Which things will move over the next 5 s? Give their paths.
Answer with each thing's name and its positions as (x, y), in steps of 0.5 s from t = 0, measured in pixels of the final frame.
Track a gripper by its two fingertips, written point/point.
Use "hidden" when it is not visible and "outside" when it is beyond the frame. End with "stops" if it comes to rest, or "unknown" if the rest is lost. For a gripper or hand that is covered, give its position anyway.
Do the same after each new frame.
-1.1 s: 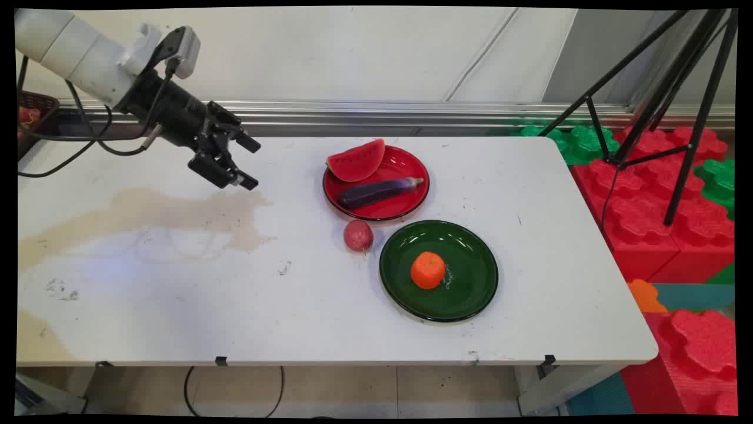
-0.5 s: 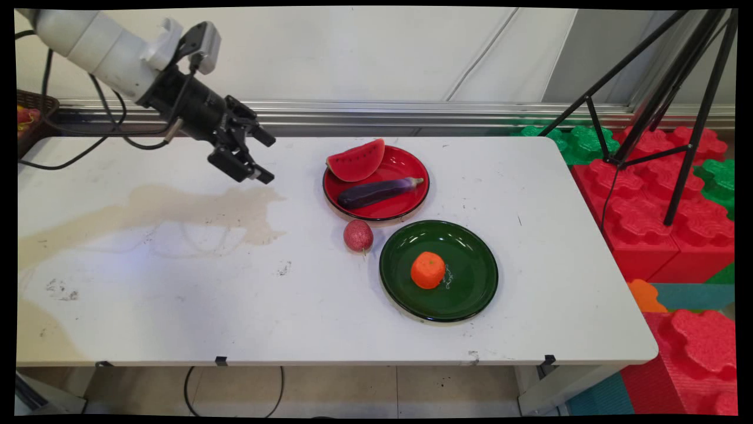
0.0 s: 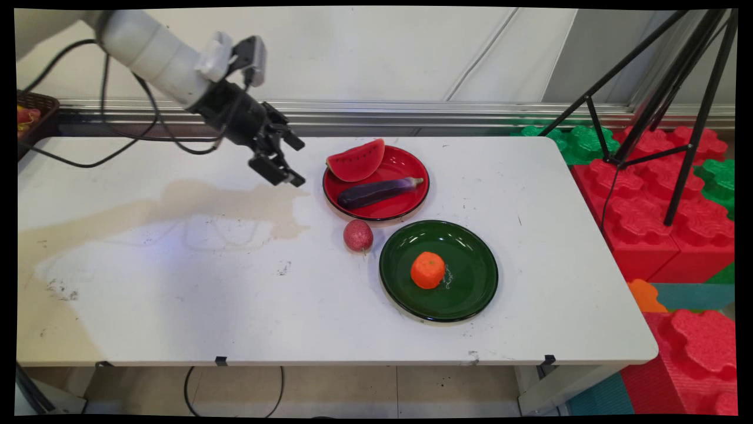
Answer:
purple eggplant: (378, 192) (378, 192) (378, 192) (378, 192) (378, 192) (378, 191) (378, 191) (380, 189) (376, 179) (371, 169) (340, 172)
black robot gripper: (302, 184)/(302, 147) (328, 186)/(327, 151) (353, 190)/(351, 155) (358, 200)/(358, 165) (363, 202)/(362, 171) (368, 201)/(366, 177) (373, 200)/(370, 181) (375, 197)/(373, 179) (372, 187)/(370, 170) (369, 177)/(366, 161) (337, 181)/(336, 164)

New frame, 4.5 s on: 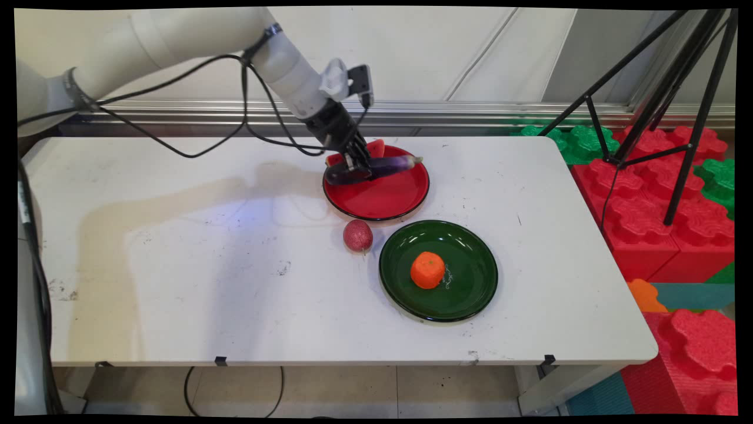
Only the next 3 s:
purple eggplant: (371, 168) (337, 173) (304, 177) (275, 184) (264, 205) (263, 219) (271, 230)
black robot gripper: (368, 177)/(366, 160) (335, 181)/(334, 164) (302, 185)/(302, 169) (273, 193)/(274, 176) (261, 213)/(262, 197) (262, 228)/(264, 210) (271, 239)/(274, 218)

